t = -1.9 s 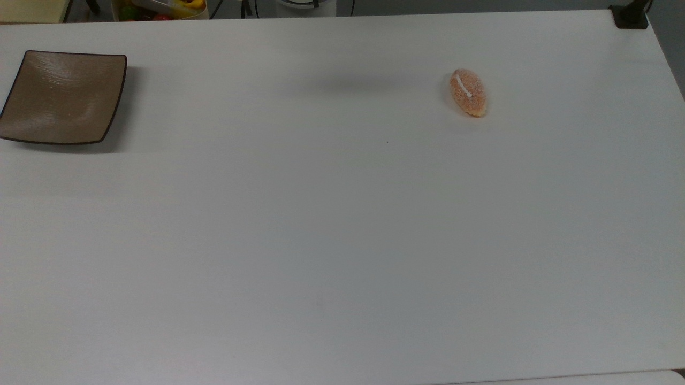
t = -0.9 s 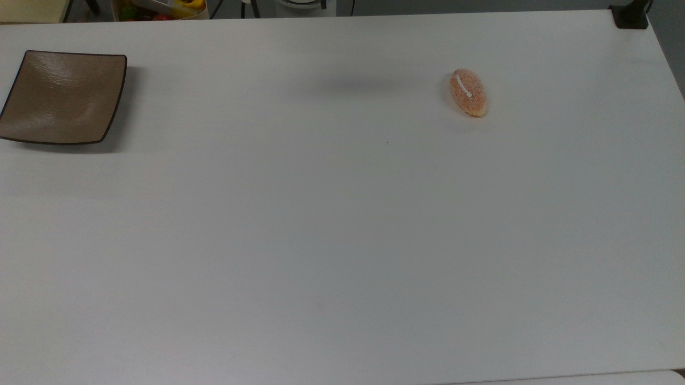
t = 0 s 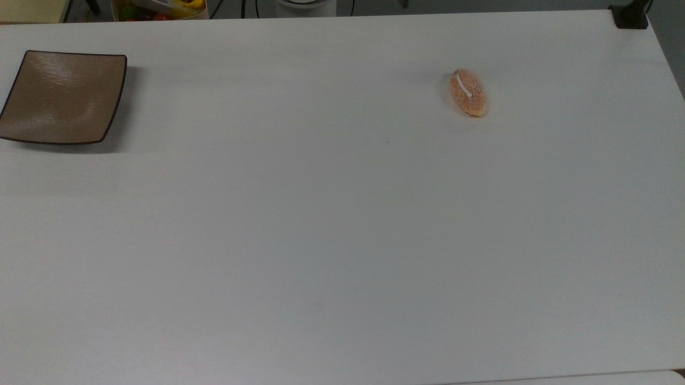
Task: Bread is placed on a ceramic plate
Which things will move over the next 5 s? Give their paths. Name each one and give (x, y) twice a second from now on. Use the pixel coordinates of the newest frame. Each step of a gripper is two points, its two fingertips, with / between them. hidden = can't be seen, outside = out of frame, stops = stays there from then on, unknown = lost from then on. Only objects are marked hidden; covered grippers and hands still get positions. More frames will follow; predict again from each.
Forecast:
oval bread roll: (468, 93) (468, 93) (468, 93) (468, 93) (468, 93) (468, 93) (469, 93) (470, 89) (467, 72) (445, 35) (381, 3)
black two-finger gripper: (405, 9)/(457, 0) (439, 19)/(485, 0) (450, 47)/(493, 26) (454, 73)/(495, 54) (452, 90)/(491, 73) (452, 95)/(488, 79) (456, 97)/(484, 83) (461, 91)/(480, 79) (458, 73)/(475, 61) (439, 32)/(457, 21) outside

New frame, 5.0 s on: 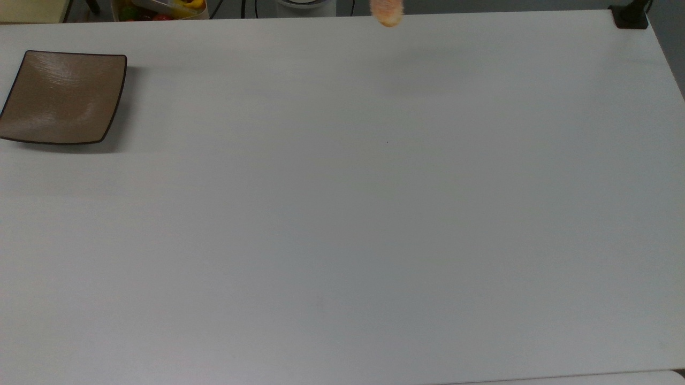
oval bread roll: (386, 3) (295, 6) (208, 20) (130, 61) (80, 85) (66, 103) stops
black two-finger gripper: outside outside outside (115, 49)/(139, 49) (66, 75)/(90, 76) (53, 93)/(76, 96) (47, 100)/(81, 101) (41, 103)/(86, 100) (31, 90)/(85, 86) (24, 75)/(81, 73) outside

